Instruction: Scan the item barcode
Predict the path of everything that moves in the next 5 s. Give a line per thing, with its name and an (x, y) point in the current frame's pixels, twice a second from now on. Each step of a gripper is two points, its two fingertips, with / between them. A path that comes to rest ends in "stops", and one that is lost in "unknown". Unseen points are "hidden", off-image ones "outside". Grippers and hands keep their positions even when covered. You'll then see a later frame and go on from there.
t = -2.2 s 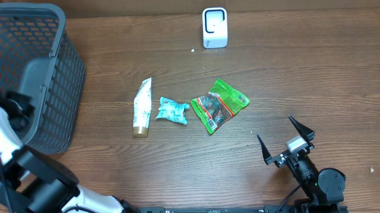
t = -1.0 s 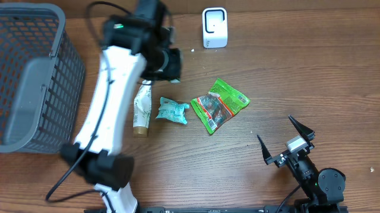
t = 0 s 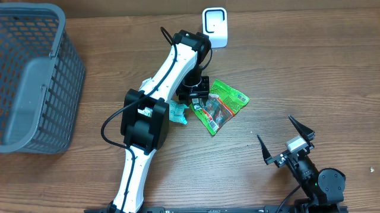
green Haribo candy bag: (219, 106) (219, 106) (219, 106) (225, 110) (237, 117) stops
robot's left gripper: (190, 105)/(203, 104) (191, 105)/(202, 105) (202, 87)/(206, 87) (205, 98)/(209, 98) (224, 108)/(226, 108) (199, 69)/(201, 69) (130, 54)/(139, 52) (79, 80)/(109, 70) (70, 77)/(105, 73) stops

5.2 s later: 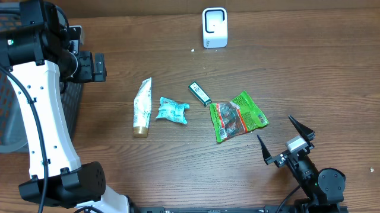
green Haribo candy bag: (237, 117) (237, 117) (237, 117) (237, 117) (237, 117) (237, 117) (237, 117) (248, 117) (260, 124) (262, 126) (262, 127)
robot's right gripper: (258, 135)/(287, 117) (261, 132)/(292, 116) (263, 129)/(294, 113) (257, 95)/(285, 77) (245, 67)/(267, 59) (233, 98)/(242, 96) (224, 122)/(233, 117) (230, 110)/(242, 106) (239, 104)/(262, 107) (273, 101)/(291, 104) (259, 120)/(277, 119)

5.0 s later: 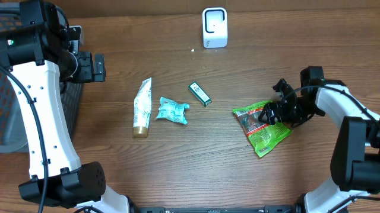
green Haribo candy bag: (262, 127) (256, 133) (260, 105) (258, 106) (254, 106) (256, 109) (258, 95) (255, 69) (256, 45) (256, 49) (261, 64)
robot's right gripper: (259, 120)/(277, 119) (260, 125)/(260, 126) (267, 98)/(267, 98) (259, 96)/(275, 103) (256, 96)/(266, 101) (256, 110)/(256, 110) (262, 77)/(262, 77) (263, 56)/(263, 56) (265, 35)/(265, 35) (266, 34)/(266, 34) (261, 51)/(261, 51)

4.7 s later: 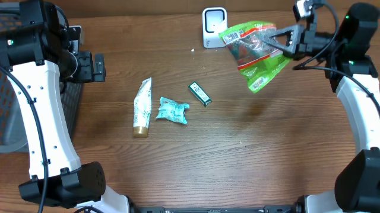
green Haribo candy bag: (256, 53) (265, 70) (259, 57) (253, 44) (260, 67) (271, 88) (262, 94) (250, 96) (238, 98) (234, 98) (234, 86)
robot's right gripper: (263, 39)/(263, 39) (266, 56)/(266, 56) (254, 13)/(254, 13) (239, 17)/(239, 17) (258, 55)/(258, 55) (283, 77)/(283, 77) (274, 85)/(274, 85) (212, 94)/(235, 87) (231, 74)/(257, 73) (230, 96)/(252, 95) (241, 99)/(241, 99)

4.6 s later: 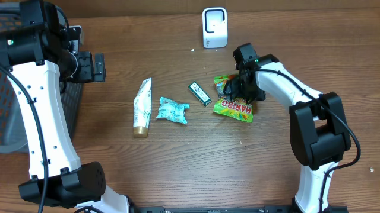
green Haribo candy bag: (234, 98) (234, 82) (226, 39) (217, 30) (214, 36) (213, 38) (215, 30) (272, 13) (326, 36) (334, 89) (340, 115)
robot's right gripper: (231, 98)/(251, 98) (241, 93)/(241, 93) (228, 24)/(228, 23) (220, 25)/(220, 25) (217, 39)/(218, 39) (217, 39)/(218, 39) (218, 35)/(219, 35) (281, 10)/(282, 10) (342, 36)/(342, 36) (335, 98)/(336, 98) (326, 77)/(346, 99)

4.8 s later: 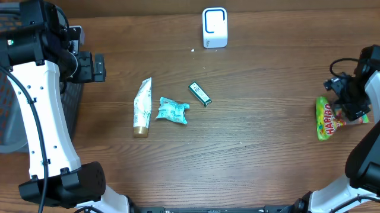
small dark green box with white label: (200, 94) (200, 94) (200, 94) (200, 94) (201, 93) (204, 96) (213, 88) (220, 76) (234, 78) hidden (229, 86)
robot's right gripper: (328, 91)/(347, 114) (280, 61)/(303, 72) (209, 84)/(224, 80) (198, 95)/(212, 90) (199, 98)/(211, 93) (207, 102)/(211, 100) (209, 98)/(213, 98) (223, 81)/(225, 83) (227, 84)/(229, 85) (228, 88)/(241, 85) (223, 89)/(241, 86)

